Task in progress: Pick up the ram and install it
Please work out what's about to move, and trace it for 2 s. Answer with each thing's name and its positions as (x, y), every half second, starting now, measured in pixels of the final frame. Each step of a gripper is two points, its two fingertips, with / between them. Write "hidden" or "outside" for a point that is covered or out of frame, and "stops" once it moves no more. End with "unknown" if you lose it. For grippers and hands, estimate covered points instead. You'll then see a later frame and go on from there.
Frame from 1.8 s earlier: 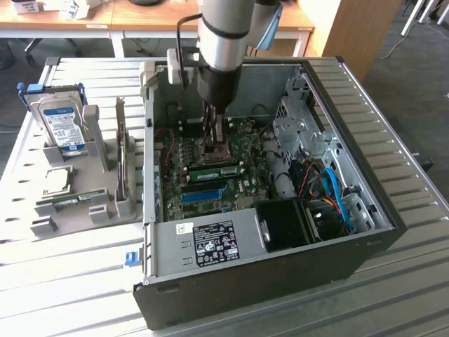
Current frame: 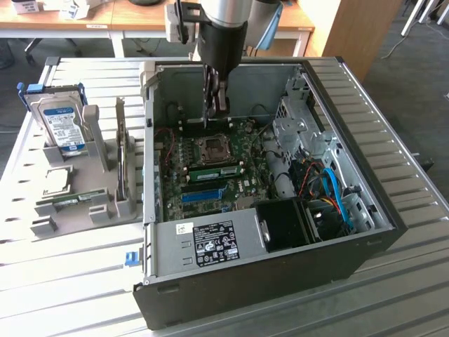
black robot gripper: (209, 118)/(220, 116) (210, 118)/(220, 116) (212, 117)/(223, 115) (219, 117)/(230, 115) (224, 117)/(236, 115)

